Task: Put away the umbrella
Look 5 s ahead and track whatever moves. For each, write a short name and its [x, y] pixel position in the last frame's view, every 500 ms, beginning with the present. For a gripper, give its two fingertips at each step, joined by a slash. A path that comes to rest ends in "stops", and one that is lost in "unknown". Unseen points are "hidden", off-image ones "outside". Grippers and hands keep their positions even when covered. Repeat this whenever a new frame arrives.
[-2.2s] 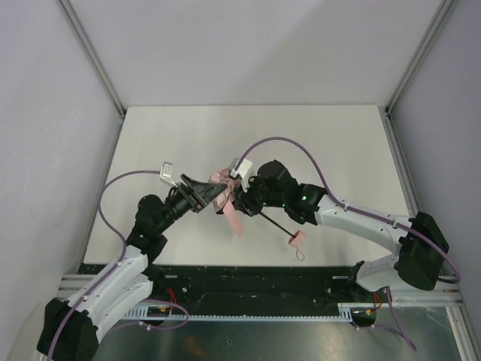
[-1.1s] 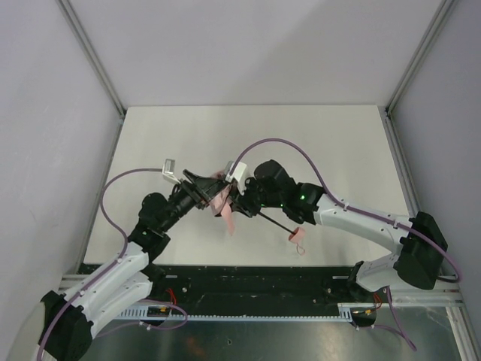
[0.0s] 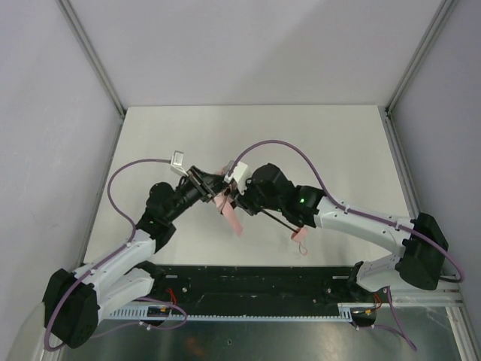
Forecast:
pink and black folding umbrella: [238, 199] [236, 200] [233, 202] [233, 202] [234, 205] [234, 201] [231, 192] [228, 178] [224, 165] stops
robot's left gripper: [232, 179]/[234, 177] [226, 183]/[228, 178] [219, 191]/[223, 178] [222, 183]/[225, 171] [227, 177]/[227, 172] [229, 172]/[229, 171] [228, 168]/[228, 169] [215, 150]/[216, 152] [207, 142]/[207, 143] [204, 141]/[204, 142] [206, 141]/[208, 144]
robot's right gripper: [237, 202]/[241, 193] [232, 203]/[239, 192] [227, 206]/[232, 198] [224, 208]/[228, 200] [223, 213]/[225, 206] [221, 209]/[223, 204] [229, 206]/[240, 193] [251, 196]/[266, 186] [215, 211]/[229, 199] [210, 205]/[217, 198] [234, 209]/[234, 209]

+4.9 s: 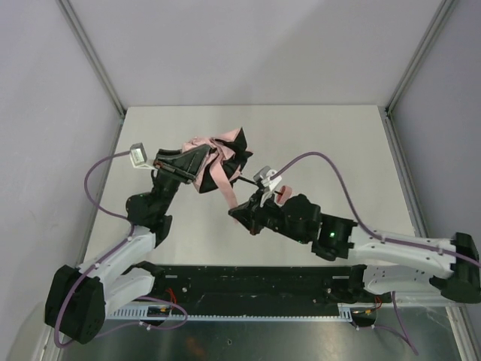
pink and black folding umbrella: [223, 163] [222, 162] [234, 165] [244, 162] [250, 138] [235, 100] [224, 88] [227, 96] [226, 98] stops
robot's left gripper: [206, 141]/[207, 144] [210, 142]/[215, 147] [228, 149]/[233, 155] [244, 149]/[248, 154] [238, 118]/[241, 120] [213, 80]/[215, 81] [199, 71]/[199, 71] [203, 79]/[202, 79] [206, 80]/[205, 80] [206, 80]/[204, 80] [209, 82]/[207, 82]
robot's right gripper: [229, 210]/[229, 210] [246, 224]/[246, 224] [243, 214]/[243, 214] [201, 199]/[202, 198] [200, 214]/[218, 198] [233, 196]/[251, 187] [317, 144]/[317, 144] [305, 122]/[305, 122] [252, 139]/[254, 139] [231, 153]/[233, 170] [215, 155]/[213, 173]

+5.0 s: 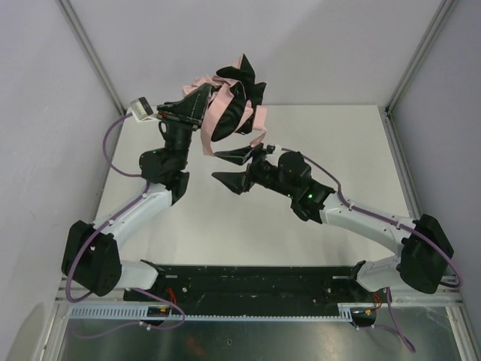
pink and black folding umbrella: [229, 101] [229, 108] [228, 115] [228, 121] [231, 122] [233, 124] [235, 126] [239, 130] [244, 125] [250, 125] [252, 127]
robot's left gripper: [210, 82]/[208, 83] [209, 85]/[207, 86] [206, 91]/[202, 90] [209, 105]/[205, 103] [213, 106]/[209, 104] [215, 109]/[211, 106] [215, 110]/[211, 108] [222, 113]/[218, 111] [228, 107]/[224, 105] [234, 108]/[230, 105] [238, 109]/[232, 107]
robot's right gripper: [215, 154]/[212, 173] [215, 148]/[211, 166] [212, 148]/[209, 164] [210, 155]/[208, 169] [211, 165]/[209, 179] [209, 166]/[208, 172] [222, 165]/[222, 165] [228, 153]/[225, 163] [231, 163]/[227, 181] [226, 164]/[221, 180] [222, 165]/[219, 177]

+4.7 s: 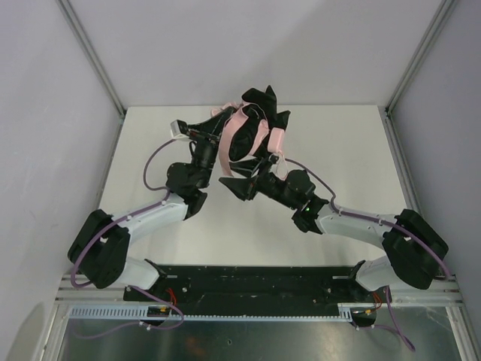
pink and black folding umbrella: [252, 127] [252, 127] [253, 128] [255, 129] [258, 141] [252, 176] [244, 210] [242, 212] [244, 182] [245, 154] [243, 144]
robot's left gripper: [237, 109]/[232, 106] [238, 109]/[232, 107] [240, 111]/[235, 108] [241, 111]/[236, 108] [246, 124]/[241, 120] [243, 168]/[240, 164] [234, 187]/[231, 185] [236, 197]/[235, 196] [227, 147]/[225, 148] [231, 129]/[229, 129] [227, 120]/[224, 119]
robot's right gripper: [224, 164]/[220, 178] [223, 164]/[220, 173] [226, 163]/[222, 177] [225, 167]/[224, 171] [244, 153]/[244, 153] [258, 157]/[258, 157] [262, 174]/[262, 174] [271, 163]/[271, 163] [263, 173]/[267, 185] [231, 179]/[231, 198] [221, 183]/[220, 201]

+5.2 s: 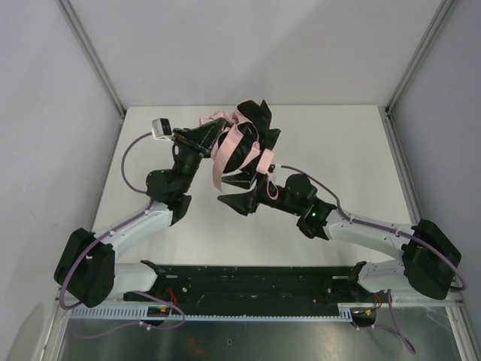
pink and black folding umbrella: [242, 139] [244, 140] [247, 149] [249, 158] [253, 168] [252, 185] [243, 194] [243, 200] [243, 206] stops
robot's left gripper: [228, 118]/[224, 117] [229, 120]/[225, 119] [233, 123]/[228, 122] [235, 125]/[230, 124] [242, 150]/[238, 147] [244, 166]/[240, 163] [243, 168]/[239, 166] [240, 172]/[238, 168] [244, 180]/[245, 176] [250, 189]/[251, 186] [246, 183]/[247, 179]
robot's right gripper: [220, 179]/[218, 196] [218, 177]/[216, 192] [217, 177]/[215, 190] [226, 178]/[226, 178] [273, 155]/[273, 155] [272, 169]/[272, 169] [245, 192]/[245, 192] [229, 191]/[229, 191] [230, 202]/[230, 202] [225, 212]/[225, 212] [227, 196]/[227, 196]

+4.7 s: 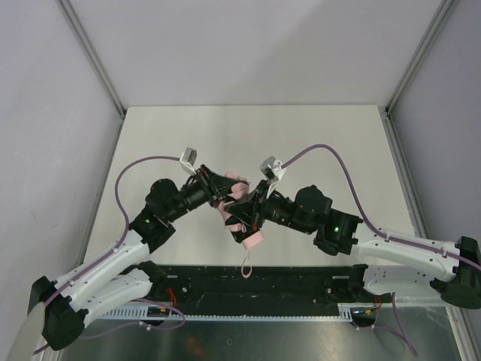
pink and black folding umbrella: [240, 211] [242, 205] [238, 214] [238, 211] [241, 196] [230, 187] [231, 191] [235, 200] [263, 180] [297, 147] [307, 138]
robot's left gripper: [247, 187]/[248, 184] [246, 182]/[247, 179] [247, 193]/[249, 188] [237, 200]/[240, 195] [238, 180]/[240, 173] [225, 164]/[228, 162] [244, 169]/[246, 172] [246, 172]/[248, 182] [195, 162]/[201, 163] [216, 194]/[223, 194] [225, 205]/[230, 210]
robot's right gripper: [224, 206]/[224, 206] [226, 198]/[226, 198] [222, 207]/[222, 207] [220, 213]/[220, 213] [218, 248]/[219, 246] [258, 184]/[278, 171] [233, 215]/[242, 202] [224, 203]/[225, 200] [245, 192]/[247, 191] [295, 137]/[299, 140] [307, 137]/[318, 149]

